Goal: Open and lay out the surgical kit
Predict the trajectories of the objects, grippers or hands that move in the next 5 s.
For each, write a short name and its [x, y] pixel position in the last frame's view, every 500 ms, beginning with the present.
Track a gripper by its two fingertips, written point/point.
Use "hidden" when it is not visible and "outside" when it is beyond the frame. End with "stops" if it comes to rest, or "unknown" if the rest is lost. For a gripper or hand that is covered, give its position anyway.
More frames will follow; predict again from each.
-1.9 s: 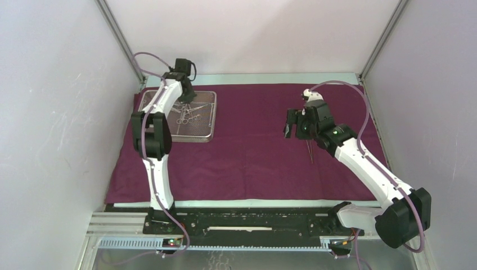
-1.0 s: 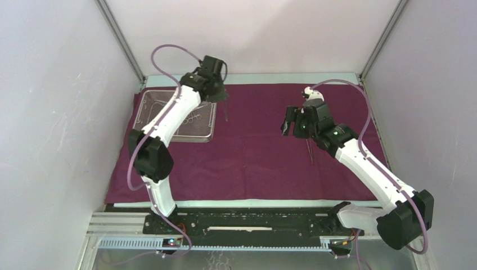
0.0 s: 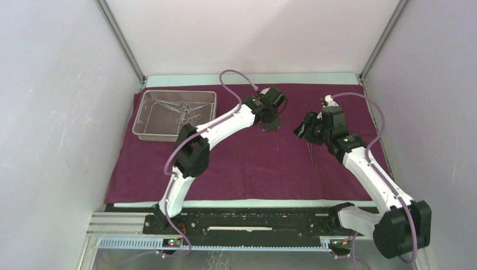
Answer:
thin steel tweezers: [277, 138] [283, 142] [279, 142] [278, 142] [280, 143] [280, 143] [279, 144] [280, 144] [281, 144] [283, 146] [292, 149]
left gripper: [275, 130]/[278, 129] [282, 133]/[285, 132] [278, 133]/[281, 132] [278, 134]/[281, 133] [279, 134]/[282, 133] [279, 134]/[282, 134] [278, 135]/[281, 134] [280, 135]/[283, 134] [277, 135]/[282, 132] [269, 133]/[277, 128] [259, 130]/[266, 125]
right gripper: [296, 134]/[309, 142] [288, 130]/[300, 137] [286, 126]/[297, 133] [286, 126]/[297, 132] [288, 125]/[298, 131] [288, 125]/[298, 131] [286, 127]/[295, 132] [285, 129]/[291, 133] [284, 130]/[287, 132] [283, 131]/[286, 133] [291, 135]/[293, 136]

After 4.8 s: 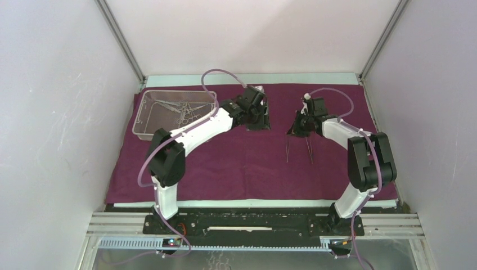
thin steel tweezers: [288, 148] [300, 151] stops
left gripper: [262, 130]/[270, 125] [252, 131]/[259, 126] [249, 129]/[256, 125] [249, 129]/[256, 125] [249, 129]/[256, 125] [249, 129]/[256, 125] [238, 124]/[248, 119] [214, 116]/[227, 110] [197, 108]/[210, 101] [184, 105]/[197, 96] [183, 112]/[197, 103]
right gripper: [287, 134]/[289, 135] [300, 137]/[302, 139] [301, 134]/[303, 136] [302, 136]/[304, 137] [300, 137]/[303, 138] [297, 137]/[303, 138] [290, 133]/[301, 134] [282, 132]/[296, 133] [280, 132]/[294, 132] [278, 131]/[292, 131] [275, 132]/[290, 133]

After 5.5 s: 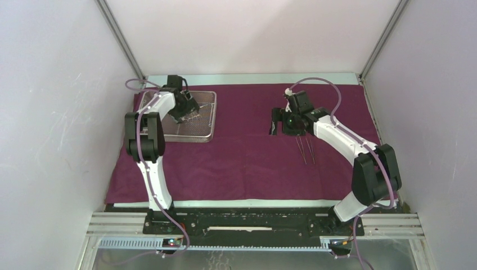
slim flat steel instrument: [198, 107] [198, 107] [198, 107] [198, 107] [197, 108] [196, 110] [195, 114] [198, 118] stops
left gripper: [183, 121]/[198, 110] [188, 109]/[201, 99] [193, 105]/[204, 96] [199, 105]/[208, 99] [202, 106]/[209, 102] [199, 106]/[205, 103] [194, 107]/[200, 105] [189, 111]/[195, 109] stops

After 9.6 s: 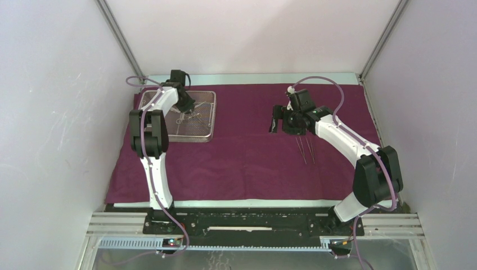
slim flat steel instrument: [199, 120] [198, 118] [197, 118] [193, 114] [187, 100] [200, 109] [216, 119] hidden hidden hidden hidden
left gripper: [189, 112]/[192, 110] [189, 110]/[192, 109] [191, 111]/[194, 110] [188, 107]/[191, 106] [181, 94]/[184, 93] [192, 98]/[195, 97] [208, 105]/[211, 104] [219, 111]/[222, 110] [220, 111]/[223, 110] [220, 111]/[224, 109] [217, 112]/[231, 105]
right gripper: [271, 132]/[287, 134] [271, 132]/[287, 134] [272, 133]/[288, 134] [273, 131]/[288, 133] [268, 131]/[284, 133] [247, 135]/[262, 134] [234, 138]/[247, 135] [232, 144]/[241, 142] [232, 142]/[239, 141] [231, 139]/[235, 138] [230, 138]/[233, 137]

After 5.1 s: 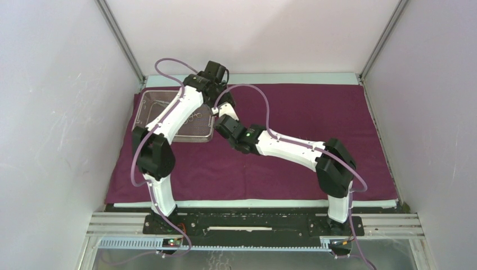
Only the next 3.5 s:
left gripper: [216, 113]/[233, 104] [205, 103]/[225, 89] [202, 110]/[219, 99] [200, 117]/[213, 109] stops
right gripper: [230, 138]/[233, 136] [239, 147]/[242, 146] [260, 152]/[263, 151] [282, 157]/[285, 157] [289, 159]/[292, 158] [291, 157]/[294, 157] [293, 158]/[296, 158] [294, 161]/[298, 161]

